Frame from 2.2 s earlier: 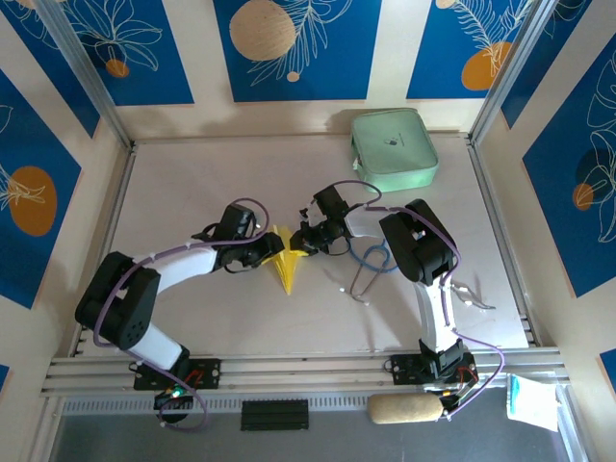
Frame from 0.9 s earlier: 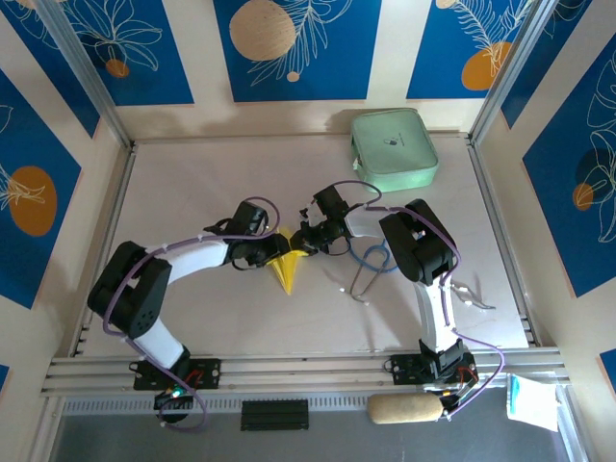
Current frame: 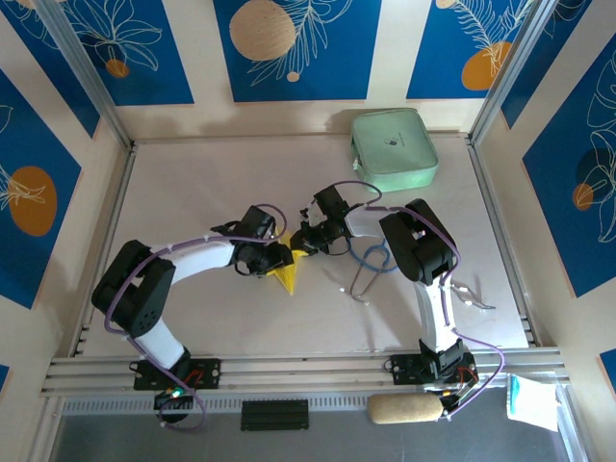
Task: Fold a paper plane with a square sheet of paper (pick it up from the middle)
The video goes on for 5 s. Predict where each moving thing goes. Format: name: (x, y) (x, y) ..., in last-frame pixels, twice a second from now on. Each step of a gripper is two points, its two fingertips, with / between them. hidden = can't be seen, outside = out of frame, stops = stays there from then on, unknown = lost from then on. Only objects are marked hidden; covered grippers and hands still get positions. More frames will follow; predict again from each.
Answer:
yellow paper plane: (286, 257) (287, 257) (287, 257) (287, 257) (288, 257) (286, 236) (285, 215) (285, 211) (284, 211) (284, 209) (284, 204)
robot's left gripper: (277, 270)/(290, 264) (281, 273)/(293, 268) (280, 273)/(290, 269) (283, 268)/(292, 264) (282, 269)/(288, 267) (281, 264)/(282, 264) (282, 225)/(283, 225) (282, 223)/(286, 223) (279, 225)/(287, 225) (275, 223)/(288, 223) (273, 218)/(288, 217)
robot's right gripper: (291, 251)/(293, 251) (291, 251)/(293, 251) (291, 251)/(293, 251) (291, 251)/(293, 251) (291, 251)/(292, 251) (298, 231)/(309, 236) (337, 209)/(352, 216) (338, 213)/(353, 221) stops

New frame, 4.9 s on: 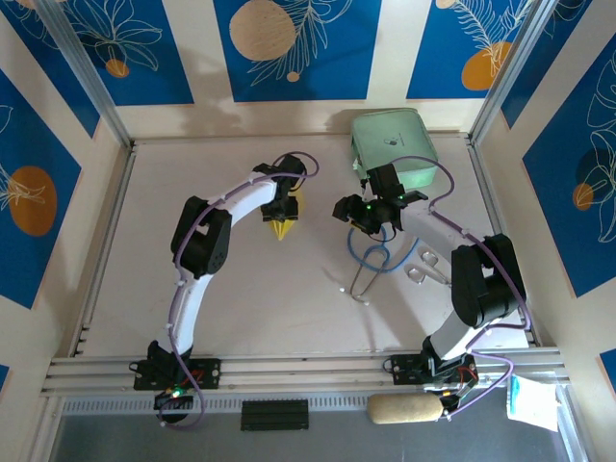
robot's left gripper: (273, 219)/(288, 218) (274, 214)/(289, 213) (274, 199)/(291, 196) (271, 203)/(289, 200) (271, 212)/(287, 211) (271, 213)/(286, 212) (271, 213)/(290, 213) (270, 207)/(293, 208) (236, 181)/(271, 177) (149, 230)/(185, 218) (159, 236)/(194, 230)
robot's right gripper: (338, 216)/(352, 223) (338, 216)/(352, 223) (338, 216)/(352, 223) (338, 216)/(352, 223) (338, 216)/(352, 223) (338, 216)/(352, 223) (338, 216)/(352, 223) (338, 215)/(353, 223) (358, 191)/(383, 199) (406, 204)/(440, 213) (402, 220)/(435, 224)

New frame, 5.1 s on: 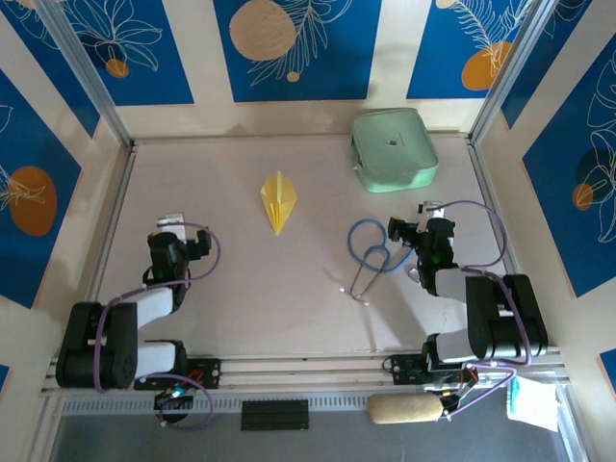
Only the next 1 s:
robot's left gripper: (165, 233)/(199, 228) (176, 223)/(209, 222) (180, 220)/(212, 221)

